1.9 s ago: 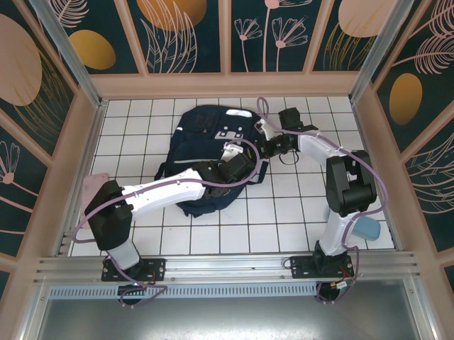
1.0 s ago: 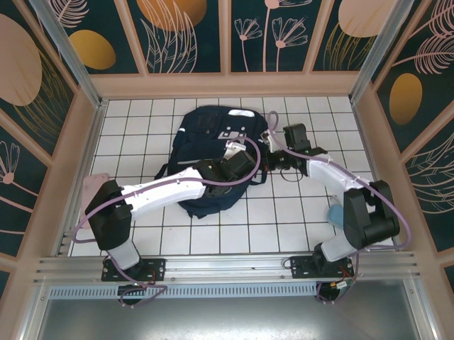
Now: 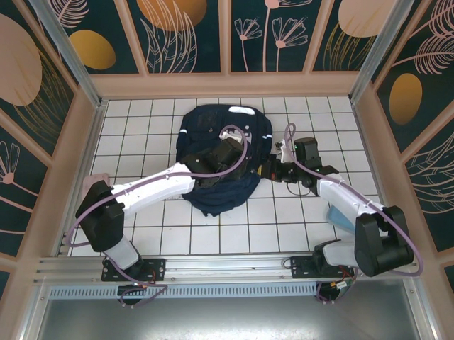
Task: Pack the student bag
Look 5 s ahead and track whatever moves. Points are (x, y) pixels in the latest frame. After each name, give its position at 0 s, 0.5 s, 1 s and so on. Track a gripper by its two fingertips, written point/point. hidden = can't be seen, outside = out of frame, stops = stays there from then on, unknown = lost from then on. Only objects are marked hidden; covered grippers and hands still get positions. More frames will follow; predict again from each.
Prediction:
navy blue backpack: (222, 157) (222, 157) (222, 157) (222, 157) (221, 158) (220, 160) (219, 160) (218, 160) (212, 155) (211, 150) (211, 150)
left gripper: (242, 165)/(243, 169) (243, 166)/(243, 171) (241, 167)/(242, 171) (240, 167)/(241, 171) (234, 167)/(235, 172) (227, 169)/(227, 173) (227, 170)/(228, 175) (226, 171)/(228, 176) (229, 178)/(231, 182) (234, 181)/(236, 185) (234, 179)/(236, 182)
right gripper: (257, 169)/(258, 173) (252, 171)/(253, 176) (249, 174)/(250, 179) (248, 177)/(250, 182) (245, 183)/(246, 187) (241, 177)/(242, 183) (242, 163)/(244, 171) (238, 171)/(241, 176) (232, 164)/(235, 169) (227, 157)/(231, 161) (227, 157)/(231, 161)

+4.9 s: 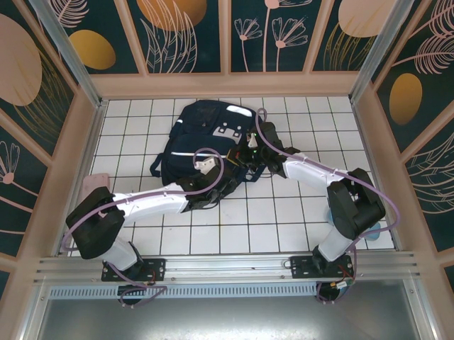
navy blue backpack: (211, 150) (211, 150) (211, 150) (212, 150) (213, 150) (213, 150) (220, 152) (230, 154) (237, 152) stops
left gripper: (234, 178)/(236, 182) (233, 179)/(235, 182) (231, 180)/(232, 184) (225, 183)/(226, 187) (220, 185)/(220, 189) (219, 187)/(219, 191) (215, 187)/(214, 191) (210, 183)/(210, 187) (210, 172)/(210, 177) (214, 165)/(212, 171) (215, 164)/(213, 170)
right gripper: (227, 157)/(231, 161) (228, 157)/(231, 161) (229, 157)/(233, 163) (230, 159)/(236, 167) (230, 161)/(239, 171) (230, 164)/(236, 171) (245, 160)/(249, 165) (264, 153)/(268, 159) (272, 145)/(275, 151) (257, 150)/(269, 165) (248, 152)/(257, 170)

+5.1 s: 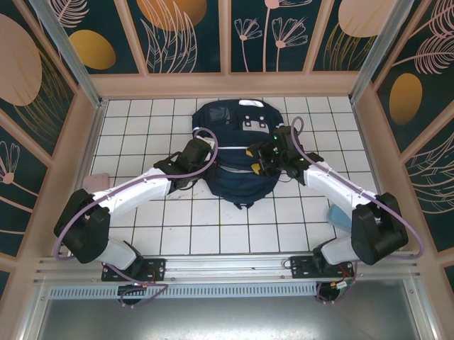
pink pencil case: (94, 200) (94, 200) (94, 200) (94, 200) (94, 200) (95, 200) (103, 195) (132, 185) (150, 190) (155, 191) (160, 190)
left gripper: (215, 164)/(214, 170) (213, 166)/(211, 172) (211, 164)/(208, 172) (175, 158)/(178, 167) (140, 157)/(147, 165) (114, 170)/(120, 179) (120, 170)/(124, 179) (142, 165)/(147, 174) (155, 159)/(161, 168) (157, 165)/(163, 174) (160, 173)/(166, 182)
right gripper: (247, 152)/(255, 171) (245, 160)/(248, 168) (250, 157)/(253, 164) (251, 160)/(255, 167) stops

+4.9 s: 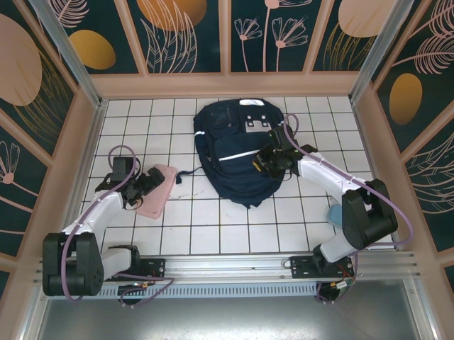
pink pencil case: (156, 191) (176, 187) (180, 186) (179, 186) (179, 186) (179, 186) (179, 186) (184, 181) (182, 181) (179, 178) (195, 158)
left gripper: (156, 172)/(162, 181) (174, 177)/(180, 186) (175, 177)/(181, 186) (172, 175)/(178, 184) (171, 181)/(176, 189) (174, 183)/(175, 193) (179, 183)/(175, 195) (182, 176)/(177, 193) (183, 177)/(178, 195) (176, 177)/(175, 184) (190, 158)/(188, 165)
right gripper: (253, 162)/(258, 169) (253, 160)/(261, 172) (225, 158)/(231, 170) (191, 155)/(193, 166) (186, 167)/(189, 176) (185, 172)/(188, 181) (187, 173)/(190, 181) (192, 171)/(200, 181) (192, 171)/(199, 181) (194, 169)/(206, 181) (204, 157)/(213, 165)

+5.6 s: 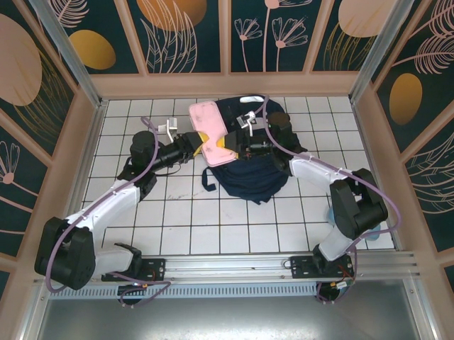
navy blue backpack: (245, 147) (245, 147) (245, 147) (245, 147) (244, 147) (243, 146) (243, 148) (242, 149) (241, 152) (237, 149) (236, 149)
pink pencil case: (213, 133) (237, 129) (280, 132) (304, 139) (304, 143) (293, 145) (271, 151) (249, 156) (232, 145) (221, 140) (222, 141)
left gripper: (207, 136)/(204, 142) (208, 135)/(209, 143) (239, 147)/(240, 158) (262, 161)/(257, 173) (262, 165)/(256, 174) (260, 161)/(257, 166) (258, 151)/(256, 156) (256, 141)/(255, 145) (245, 140)/(245, 144) (239, 143)/(239, 147) (236, 147)/(235, 152)
right gripper: (217, 142)/(221, 147) (239, 139)/(243, 144) (279, 142)/(282, 147) (300, 149)/(304, 154) (300, 152)/(304, 157) (292, 154)/(295, 159) (272, 157)/(276, 162) (253, 160)/(256, 165) (247, 156)/(250, 162) (240, 150)/(243, 157) (246, 150)/(249, 161)

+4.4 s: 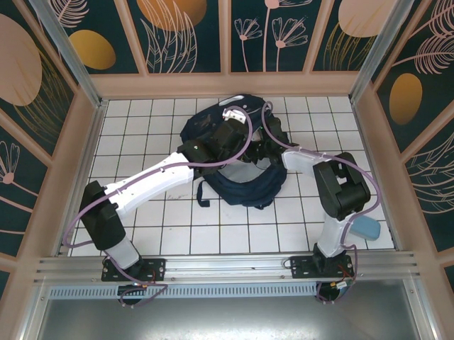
navy blue backpack: (237, 149) (236, 149) (233, 149) (226, 149) stops
pink pencil case: (221, 140) (222, 141) (221, 142) (211, 143) hidden hidden hidden hidden hidden hidden hidden
left gripper: (240, 142)/(239, 147) (237, 147)/(236, 151) (230, 150)/(229, 154) (219, 157)/(218, 161) (224, 159)/(223, 164) (219, 150)/(218, 161) (195, 159)/(197, 169) (194, 166)/(196, 174) (201, 171)/(201, 178) (206, 173)/(204, 179) (206, 171)/(204, 177)
right gripper: (239, 150)/(242, 157) (244, 149)/(247, 160) (255, 157)/(258, 164) (264, 165)/(267, 171) (263, 159)/(266, 166) (261, 151)/(267, 160) (245, 155)/(257, 171) (244, 153)/(254, 166) (248, 148)/(254, 157) (250, 144)/(255, 151) (250, 144)/(255, 151)

